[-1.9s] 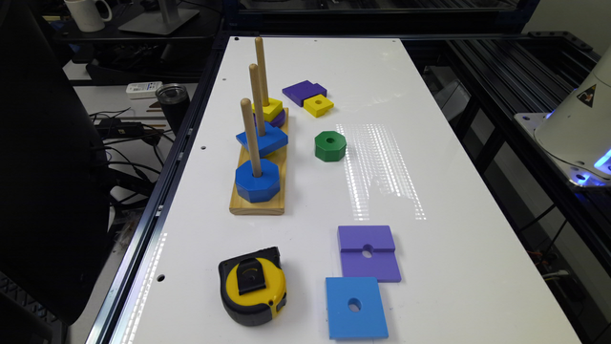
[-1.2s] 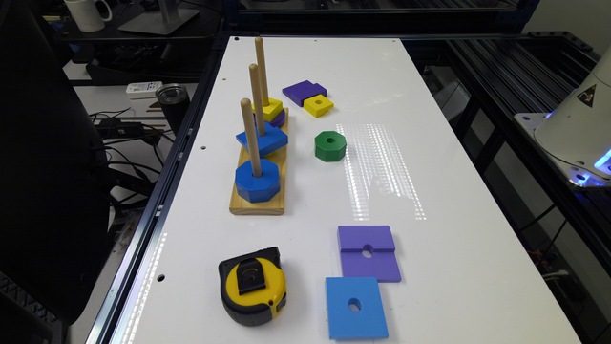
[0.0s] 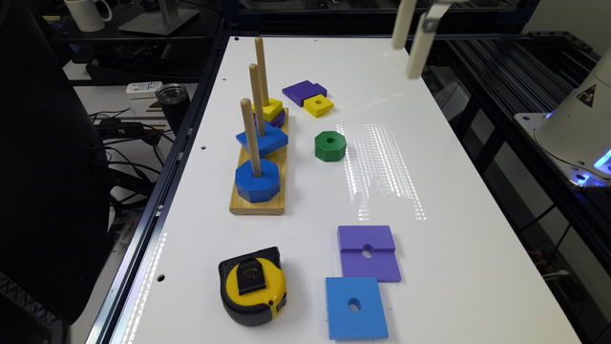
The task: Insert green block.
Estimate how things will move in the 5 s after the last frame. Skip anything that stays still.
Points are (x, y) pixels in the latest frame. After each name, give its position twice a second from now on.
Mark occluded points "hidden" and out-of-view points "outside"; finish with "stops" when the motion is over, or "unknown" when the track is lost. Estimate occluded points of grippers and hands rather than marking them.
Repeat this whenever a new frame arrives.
gripper: (395, 58) (351, 93) (332, 108) (331, 109) (332, 109) (330, 130) (326, 145) stops

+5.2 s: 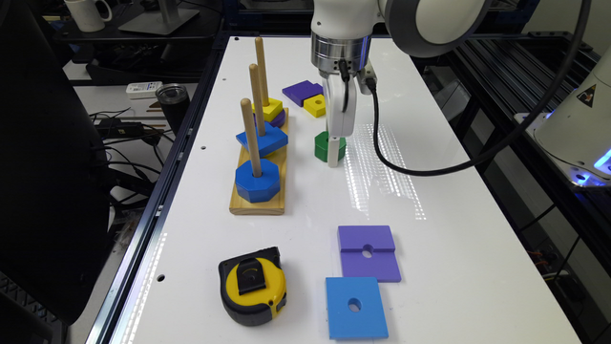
green octagonal block: (330, 147) (330, 147) (330, 146) (329, 135) (331, 112) (336, 83) (342, 53) (344, 36) (344, 30) stops
gripper: (325, 148) (325, 148) (325, 148) (323, 138) (326, 116) (331, 86) (336, 58) (337, 40) stops

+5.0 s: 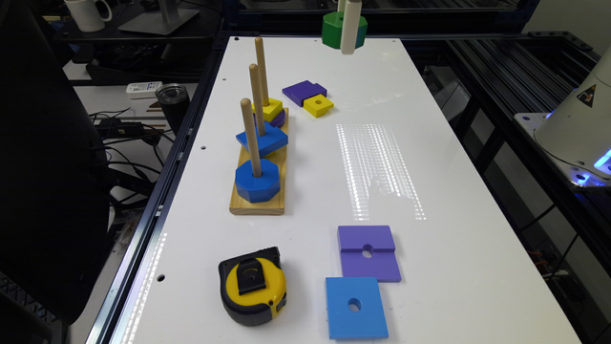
green octagonal block: (345, 31) (344, 32) (334, 40) (311, 53) (287, 66) (269, 76) (262, 79) (262, 80) (261, 80) (258, 80) (255, 79)
gripper: (338, 37) (336, 39) (327, 46) (304, 58) (283, 71) (265, 80) (260, 83) (259, 83) (260, 84) (258, 82) (254, 83)

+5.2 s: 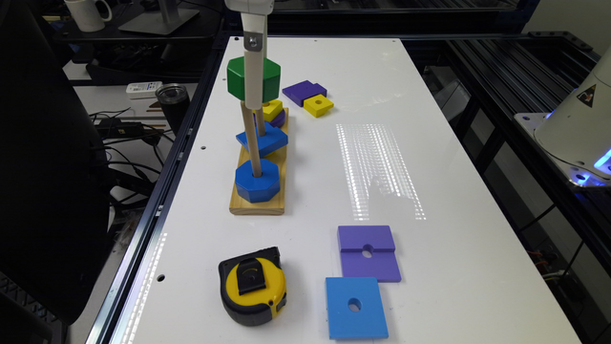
green octagonal block: (254, 79) (247, 82) (246, 87) (244, 92) (238, 92) (238, 92) (238, 94) (241, 101) (242, 104) (243, 108) (243, 109)
gripper: (252, 84) (243, 85) (244, 94) (243, 95) (235, 94) (235, 95) (235, 96) (236, 105) (238, 108) (239, 113) (239, 113)

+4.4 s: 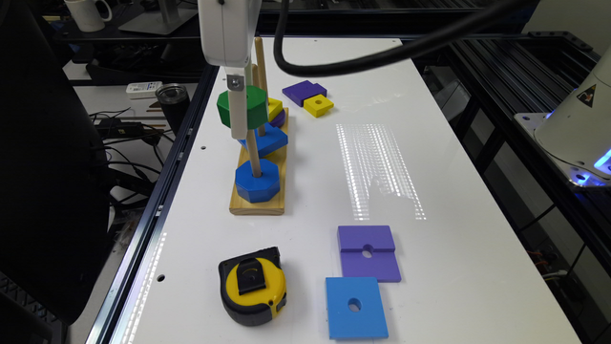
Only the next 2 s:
green octagonal block: (243, 108) (243, 109) (243, 110) (250, 141) (255, 168)

